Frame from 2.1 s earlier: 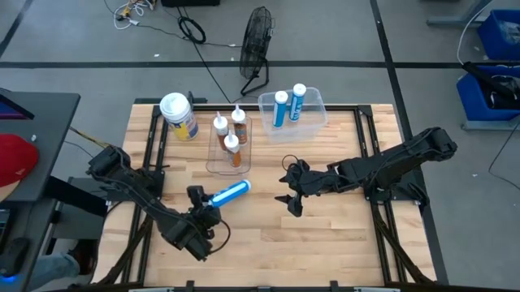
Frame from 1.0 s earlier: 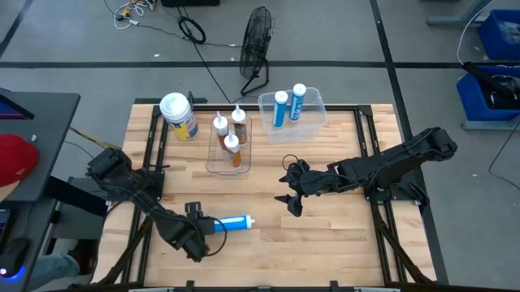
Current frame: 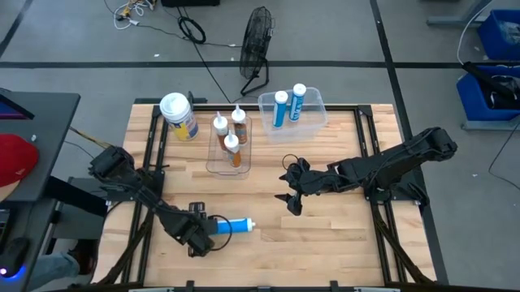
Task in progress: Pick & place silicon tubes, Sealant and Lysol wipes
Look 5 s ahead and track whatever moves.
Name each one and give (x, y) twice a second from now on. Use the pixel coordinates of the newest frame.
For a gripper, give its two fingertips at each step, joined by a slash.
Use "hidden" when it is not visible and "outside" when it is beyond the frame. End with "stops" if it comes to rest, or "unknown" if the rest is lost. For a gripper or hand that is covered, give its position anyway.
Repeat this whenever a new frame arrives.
blue silicone tube: (231, 226) (236, 216) (236, 213) (235, 211) (235, 214) (235, 216) (235, 216) (236, 213) (236, 210) (234, 203) (229, 192)
robot's left gripper: (206, 220)/(206, 232) (211, 213)/(212, 225) (214, 211)/(215, 222) (215, 208)/(217, 220) (214, 212)/(216, 224) (211, 216)/(213, 229) (219, 215)/(222, 229) (220, 214)/(223, 225) (221, 212)/(224, 222) (224, 211)/(224, 213) (225, 205)/(227, 214)
robot's right gripper: (275, 196)/(279, 179) (281, 198)/(286, 181) (288, 199)/(293, 182) (286, 199)/(291, 182) (279, 196)/(285, 178) (272, 203)/(278, 186) (271, 204)/(277, 187) (271, 204)/(277, 187) (273, 203)/(280, 186) (280, 206)/(287, 189) (276, 206)/(284, 189)

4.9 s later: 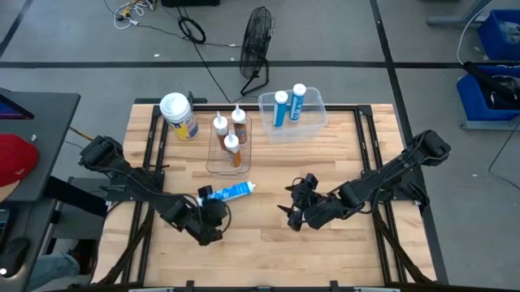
blue silicone tube: (230, 193) (227, 188) (227, 188) (227, 188) (231, 193) (238, 200) (245, 207) (250, 209) (254, 210) stops
robot's left gripper: (226, 206)/(227, 213) (204, 193)/(209, 208) (194, 186)/(198, 201) (199, 187)/(202, 202) (200, 192)/(201, 203) (213, 197)/(214, 208) (217, 200)/(218, 212) (226, 205)/(226, 216) stops
robot's right gripper: (278, 206)/(285, 189) (272, 207)/(279, 190) (268, 208)/(275, 191) (268, 208)/(275, 191) (281, 210)/(288, 194) (290, 207)/(301, 193) (288, 209)/(299, 196) (279, 214)/(285, 198) (284, 213)/(291, 194) (277, 214)/(281, 194) (283, 217)/(287, 199)

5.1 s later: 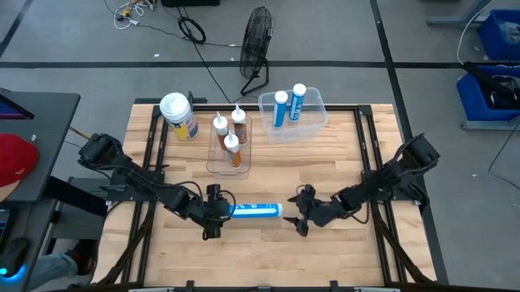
blue silicone tube: (255, 211) (256, 211) (256, 213) (256, 216) (256, 211) (256, 208) (266, 202) (293, 182) (307, 147) (303, 124) (302, 111)
robot's right gripper: (283, 217)/(288, 200) (273, 219)/(280, 203) (267, 221)/(271, 208) (270, 223)/(272, 212) (266, 218)/(267, 207) (262, 215)/(263, 204) (280, 211)/(281, 200) (308, 192)/(311, 182) (322, 158)/(328, 148) (316, 133)/(323, 124) (312, 116)/(320, 108)

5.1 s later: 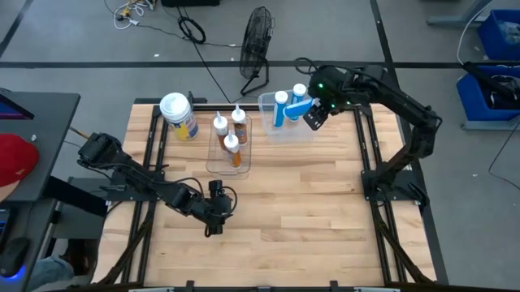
blue silicone tube: (301, 108) (301, 108) (301, 108) (301, 109) (301, 112) (302, 115) (310, 121) (307, 118) stops
robot's right gripper: (312, 115)/(320, 107) (310, 113)/(318, 106) (308, 110)/(317, 104) (305, 112)/(314, 107) (305, 110)/(315, 108) (304, 113)/(314, 112) (311, 120)/(321, 119) (304, 117)/(316, 116) (302, 118)/(317, 117) (306, 117)/(321, 115) (299, 109)/(313, 106)

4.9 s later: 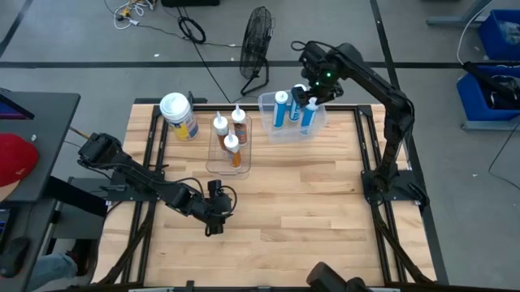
robot's left gripper: (231, 200)/(232, 214) (231, 200)/(232, 214) (232, 198)/(233, 211) (245, 200)/(245, 202) (243, 188)/(243, 188) (226, 178)/(226, 178) (214, 173)/(214, 173) (208, 172)/(208, 172) (203, 168)/(203, 168) stops
robot's right gripper: (301, 108)/(315, 106) (294, 119)/(304, 113) (291, 160)/(293, 156) (303, 183)/(304, 183) (305, 183)/(305, 183) (303, 185)/(304, 184) (302, 184)/(302, 184) (301, 185)/(301, 184) (300, 184)/(300, 184) (298, 183)/(299, 182) (297, 175)/(297, 174)

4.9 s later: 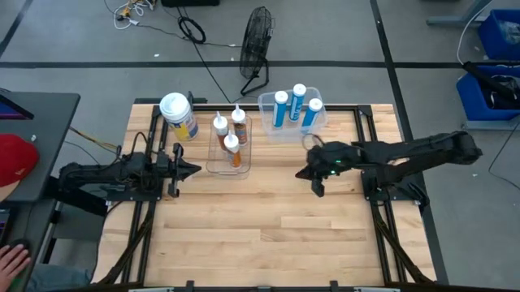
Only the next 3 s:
robot's right gripper: (295, 177)/(295, 176) (309, 169)/(309, 169) (327, 174)/(327, 174) (338, 166)/(338, 166) (328, 160)/(328, 160) stops

